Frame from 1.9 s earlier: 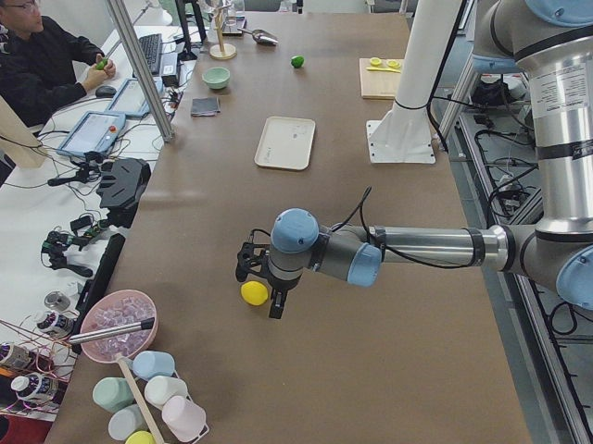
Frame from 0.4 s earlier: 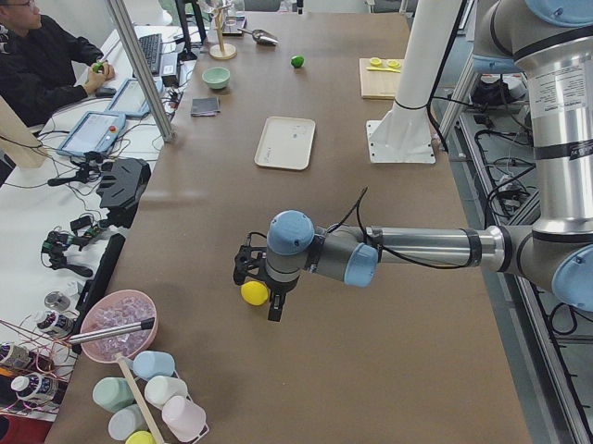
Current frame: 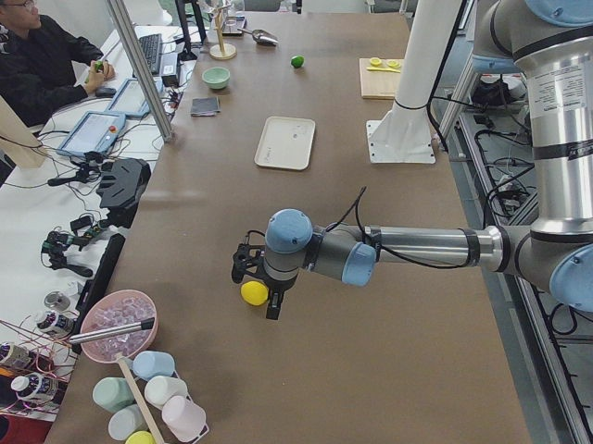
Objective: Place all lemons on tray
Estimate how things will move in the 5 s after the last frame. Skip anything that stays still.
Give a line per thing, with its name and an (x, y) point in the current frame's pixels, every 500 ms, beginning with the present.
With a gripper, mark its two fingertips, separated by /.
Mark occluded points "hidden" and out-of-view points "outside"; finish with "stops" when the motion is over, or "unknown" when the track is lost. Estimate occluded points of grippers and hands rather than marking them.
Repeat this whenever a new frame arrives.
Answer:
yellow lemon: (255, 293) (255, 293) (255, 293) (255, 293) (255, 293) (255, 293) (255, 293) (255, 293) (252, 285) (250, 245) (247, 204)
robot's left gripper: (272, 313)/(278, 281) (261, 304)/(269, 273) (245, 299)/(257, 269) (240, 305)/(255, 278) (240, 299)/(255, 275) (239, 298)/(254, 275) (243, 304)/(258, 281) (248, 307)/(262, 284) (247, 296)/(258, 278) (239, 249)/(246, 230) (245, 209)/(250, 191)
robot's right gripper: (299, 14)/(300, 8) (297, 14)/(298, 7) (289, 15)/(288, 9) (289, 19)/(288, 14) (289, 19)/(288, 14) (289, 19)/(288, 13) (289, 19)/(288, 13) (289, 19)/(288, 13) (288, 19)/(286, 13) (285, 27)/(281, 21) (288, 48)/(280, 41)

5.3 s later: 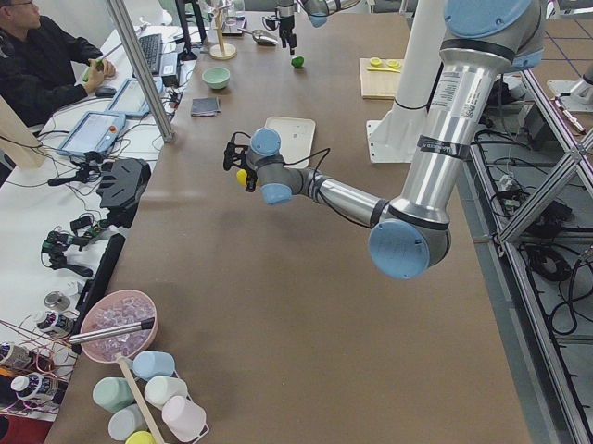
yellow lemon: (246, 177) (255, 164) (261, 156) (267, 154) (273, 151) (281, 147) (284, 139) (285, 140) (286, 140) stops
green lime: (297, 62) (297, 62) (296, 62) (292, 63) (288, 64) (285, 76) (288, 91) (289, 103) (290, 108) (289, 89) (290, 85)
robot's left gripper: (249, 189)/(252, 172) (258, 174)/(261, 158) (262, 167)/(265, 151) (265, 165)/(267, 150) (275, 161)/(277, 146) (282, 158)/(284, 143) (272, 158)/(275, 138) (258, 165)/(261, 144) (249, 185)/(253, 163) (237, 254)/(245, 225) (224, 257)/(232, 226)
robot's right gripper: (291, 55)/(284, 48) (296, 60)/(289, 54) (298, 66)/(292, 59) (295, 67)/(292, 63) (286, 68)/(282, 65) (282, 80)/(279, 77) (286, 99)/(284, 96) (290, 122)/(288, 117) (282, 111)/(280, 108) (281, 57)/(281, 56) (286, 91)/(286, 87)

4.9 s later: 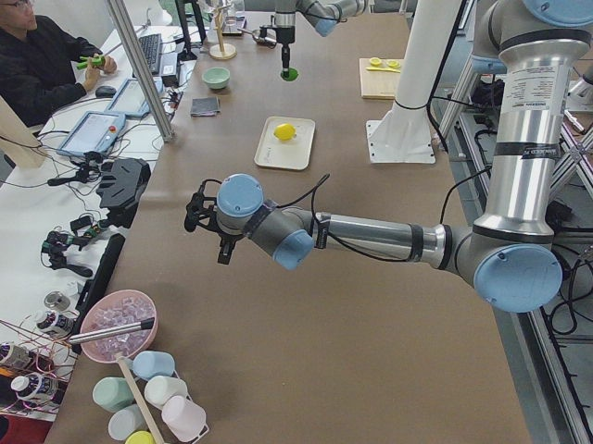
green lime: (289, 74) (293, 100) (296, 116) (297, 125) stops
robot's left gripper: (225, 256)/(233, 225) (215, 258)/(224, 229) (206, 254)/(216, 225) (204, 255)/(219, 228) (207, 265)/(222, 238) (209, 281)/(225, 254) (219, 317)/(231, 286) (227, 345)/(237, 310) (228, 344)/(234, 308) (233, 336)/(236, 300) (255, 299)/(257, 266)
robot's right gripper: (285, 82)/(285, 78) (291, 110)/(290, 105) (292, 132)/(292, 126) (279, 127)/(280, 118) (265, 101)/(265, 94) (256, 60)/(255, 54) (278, 34)/(276, 27) (292, 23)/(293, 16) (298, 12)/(299, 4) (302, 11)/(302, 3) (304, 11)/(304, 4)

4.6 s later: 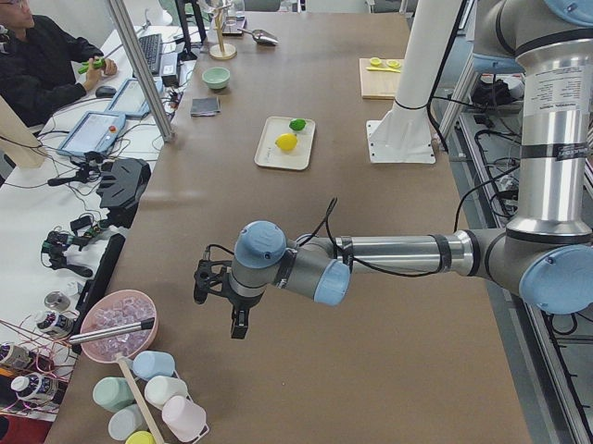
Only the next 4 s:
robot's left gripper: (236, 330)/(239, 295) (258, 297)/(259, 264) (260, 295)/(260, 263) (261, 299)/(261, 266) (260, 299)/(260, 267) (257, 298)/(258, 266) (254, 297)/(255, 265) stops

